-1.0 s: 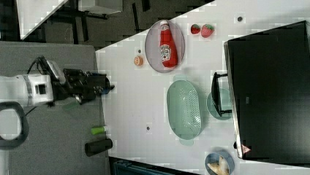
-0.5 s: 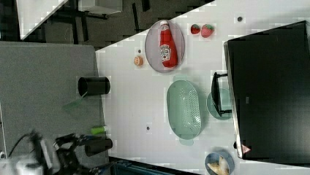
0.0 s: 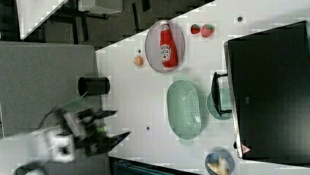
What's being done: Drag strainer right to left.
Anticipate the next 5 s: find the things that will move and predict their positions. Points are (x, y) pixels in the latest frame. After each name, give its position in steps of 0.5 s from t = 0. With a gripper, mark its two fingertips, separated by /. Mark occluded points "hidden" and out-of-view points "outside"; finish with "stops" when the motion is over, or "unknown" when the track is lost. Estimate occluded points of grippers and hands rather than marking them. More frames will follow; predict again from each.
green oval strainer: (184, 110) (184, 110) (184, 110) (184, 109) (180, 107) (173, 108) (165, 109) (155, 109) (147, 110) (140, 110) (134, 111)
robot gripper: (117, 112)/(131, 132) (158, 106)/(165, 126) (175, 101)/(179, 121) (183, 95)/(186, 115) (178, 95)/(181, 113) (170, 97)/(173, 115) (161, 99)/(164, 116) (153, 98)/(155, 115) (146, 98)/(147, 115) (139, 99)/(142, 115) (133, 99)/(136, 115)

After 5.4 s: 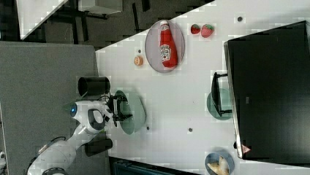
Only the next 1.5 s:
robot gripper: (128, 100)/(133, 115) (113, 94)/(120, 110) (99, 87)/(106, 104) (86, 82)/(95, 100)

